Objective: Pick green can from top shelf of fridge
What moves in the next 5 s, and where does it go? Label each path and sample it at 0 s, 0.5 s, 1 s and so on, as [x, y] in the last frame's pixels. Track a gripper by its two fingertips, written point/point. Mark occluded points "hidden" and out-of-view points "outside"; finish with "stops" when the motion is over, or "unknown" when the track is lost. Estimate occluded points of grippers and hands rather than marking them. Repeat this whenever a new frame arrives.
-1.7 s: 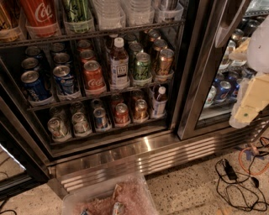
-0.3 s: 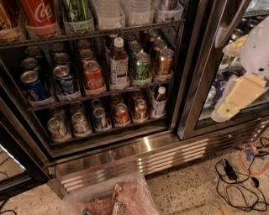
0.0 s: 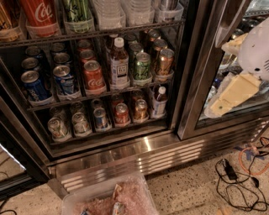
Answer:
robot gripper: [208, 113]/[223, 47] [204, 109]/[224, 43] [195, 101]/[221, 36] [184, 89]/[215, 27] [169, 76]/[203, 18] [152, 74]/[188, 14] [144, 72]/[182, 13] [136, 68]/[179, 14] [120, 62]/[168, 15] [108, 58]/[161, 12] [91, 56]/[146, 12]

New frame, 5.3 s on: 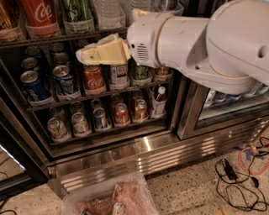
robot gripper: [78, 55]/[134, 12] [69, 57]/[125, 17] [71, 57]/[124, 18] [76, 54]/[124, 17] [75, 56]/[117, 20] [73, 57]/[107, 22] [74, 56]/[100, 21] [67, 52]/[94, 15] [63, 51]/[88, 12] [62, 50]/[85, 10] [62, 50]/[90, 8]

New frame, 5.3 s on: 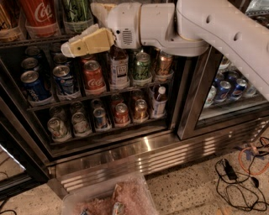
robot gripper: [63, 49]/[92, 7] [61, 44]/[92, 2] [59, 40]/[90, 0] [52, 39]/[87, 0] [47, 39]/[85, 0] [44, 39]/[83, 0] [46, 38]/[85, 0] [48, 36]/[87, 0] [53, 31]/[88, 0] [55, 26]/[88, 0] [53, 25]/[87, 0]

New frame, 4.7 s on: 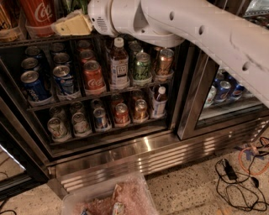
green can: [76, 12] [76, 12] [76, 12] [76, 12] [74, 11] [73, 10] [73, 8] [72, 3] [71, 1] [70, 1] [67, 3]
robot gripper: [53, 27]/[88, 0] [54, 24]/[87, 0] [56, 19]/[87, 0] [60, 13]/[86, 0] [60, 11]/[84, 0] [58, 10]/[82, 0] [57, 8]/[82, 0] [55, 2]/[80, 0] [54, 0]/[79, 0] [50, 0]/[77, 0] [45, 0]/[74, 0]

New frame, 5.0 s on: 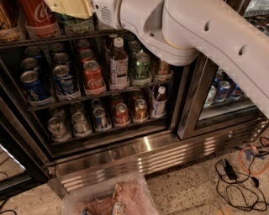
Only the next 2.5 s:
green can: [67, 3] [64, 8] [62, 15] [63, 27] [68, 38] [72, 45]
robot gripper: [45, 0]/[74, 0] [42, 5]/[71, 0] [42, 15]/[70, 0] [45, 31]/[73, 6] [52, 46]/[80, 20] [58, 54]/[84, 29]

